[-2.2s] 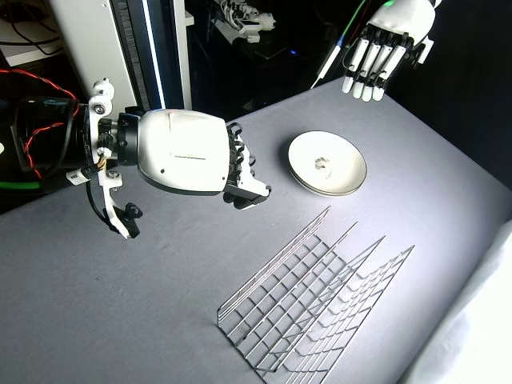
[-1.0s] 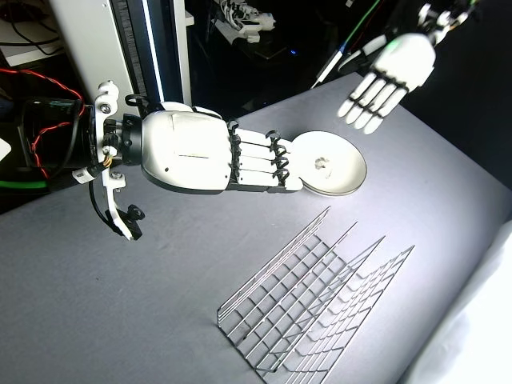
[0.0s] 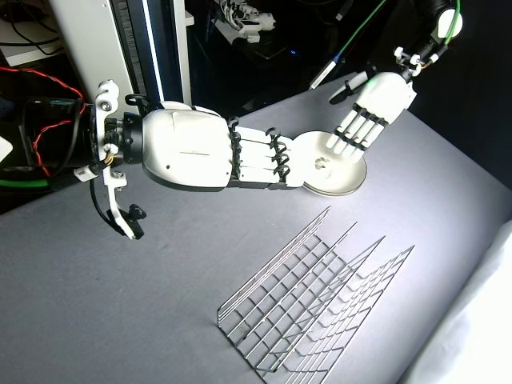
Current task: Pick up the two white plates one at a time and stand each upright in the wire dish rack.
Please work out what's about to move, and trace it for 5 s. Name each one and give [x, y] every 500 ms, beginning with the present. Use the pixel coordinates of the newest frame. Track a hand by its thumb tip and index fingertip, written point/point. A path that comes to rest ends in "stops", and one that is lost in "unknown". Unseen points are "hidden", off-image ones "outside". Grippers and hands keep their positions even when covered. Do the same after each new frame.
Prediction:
white plate: [327, 162] [327, 162] [327, 162] [321, 164] [319, 166] [318, 167] [318, 167] [318, 167] [319, 166] [323, 163] [334, 151]
left robot hand: [220, 118]/[294, 146] [228, 124]/[286, 133] [268, 132]/[326, 112] [250, 166]/[309, 133] [247, 178]/[310, 141] [260, 188]/[313, 150] [274, 186]/[316, 153] [287, 181]/[318, 154] [293, 178]/[320, 152] [301, 172]/[329, 146] [317, 156]/[347, 134]
right robot hand: [330, 102]/[329, 146] [332, 105]/[327, 148] [332, 106]/[326, 149] [319, 113]/[318, 159] [315, 118]/[312, 162] [314, 120]/[309, 163] [314, 120]/[309, 163] [314, 119]/[309, 163] [326, 112]/[326, 157] [347, 94]/[356, 141] [364, 77]/[385, 123]

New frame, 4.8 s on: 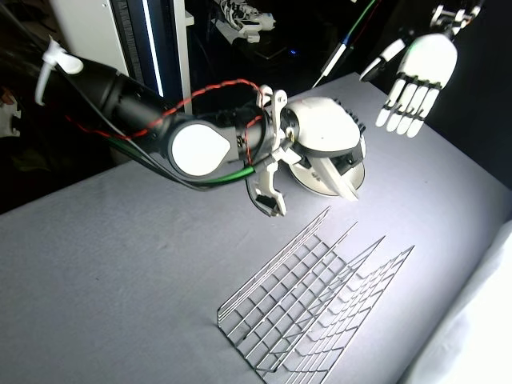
white plate: [330, 158] [340, 141] [341, 163] [340, 201] [350, 208] [329, 258] [312, 299] [307, 304] [304, 308] [307, 317] [310, 331]
wire dish rack: [314, 302] [314, 302] [315, 303] [319, 306] [322, 309] [320, 307] [318, 305] [315, 301] [315, 300] [322, 301] [334, 304]
left robot hand: [312, 164]/[340, 140] [326, 144]/[358, 124] [328, 160]/[368, 144] [331, 193]/[374, 182] [340, 200]/[386, 186] [318, 244]/[362, 238] [302, 282]/[340, 290] [296, 285]/[340, 297] [292, 282]/[348, 308] [295, 273]/[379, 311] [302, 263]/[419, 300]
right robot hand: [362, 78]/[378, 125] [367, 75]/[394, 120] [365, 74]/[388, 119] [359, 74]/[376, 121] [355, 78]/[376, 119] [346, 88]/[359, 135] [338, 102]/[350, 149] [334, 107]/[345, 154] [332, 111]/[342, 158] stops

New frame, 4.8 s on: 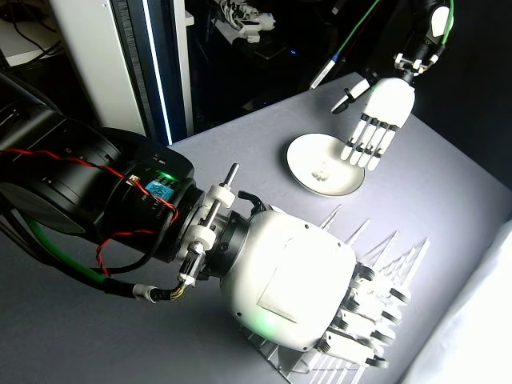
white plate: [326, 165] [326, 165] [326, 165] [330, 164] [334, 162] stops
left robot hand: [300, 268]/[406, 299] [304, 256]/[438, 302] [300, 196]/[424, 193] [278, 170]/[382, 130] [267, 166]/[361, 130] [270, 168]/[352, 135] [284, 173]/[352, 144] [296, 178]/[351, 151] [303, 179]/[349, 152] [310, 180]/[346, 152] [316, 180]/[344, 151]

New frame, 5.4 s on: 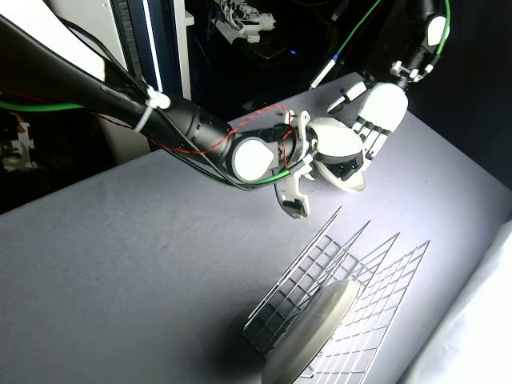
white plate: [334, 160] [334, 154] [337, 153] [340, 142] [347, 136] [352, 126] [355, 136] [357, 139] [359, 153] [358, 180] [350, 209]
left robot hand: [314, 175]/[342, 148] [316, 162]/[346, 140] [320, 150]/[352, 134] [324, 141]/[357, 126] [331, 133]/[364, 118] [335, 124]/[370, 109] [339, 128]/[376, 114] [340, 130]/[381, 117] [341, 142]/[384, 130] [341, 166]/[384, 158] [335, 195]/[374, 197]
right robot hand: [329, 111]/[340, 158] [362, 110]/[388, 157] [369, 110]/[398, 155] [364, 105]/[383, 155] [372, 109]/[400, 156] [380, 108]/[406, 158] [382, 111]/[408, 160] stops

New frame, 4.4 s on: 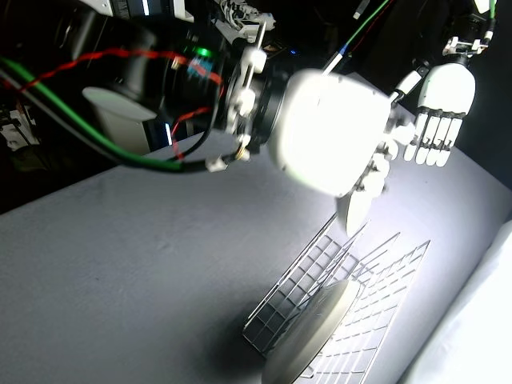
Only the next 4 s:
white plate: [310, 335] [310, 335] [311, 337] [314, 342] [317, 346] [307, 347] [298, 347] stops
white plate: [360, 174] [352, 203] [343, 224] [336, 233] [329, 242] stops
left robot hand: [342, 160]/[386, 150] [336, 189]/[376, 189] [329, 209]/[370, 220] [321, 214]/[370, 237] [312, 220]/[370, 254] [310, 206]/[385, 223] [308, 192]/[400, 192] [312, 136]/[374, 132] [280, 128]/[298, 136]
right robot hand: [381, 112]/[408, 160] [380, 114]/[407, 161] [379, 114]/[406, 161] [377, 114]/[404, 161] [376, 114]/[402, 161] [374, 113]/[399, 160] [373, 113]/[395, 159] [350, 96]/[368, 128] [362, 90]/[362, 106]

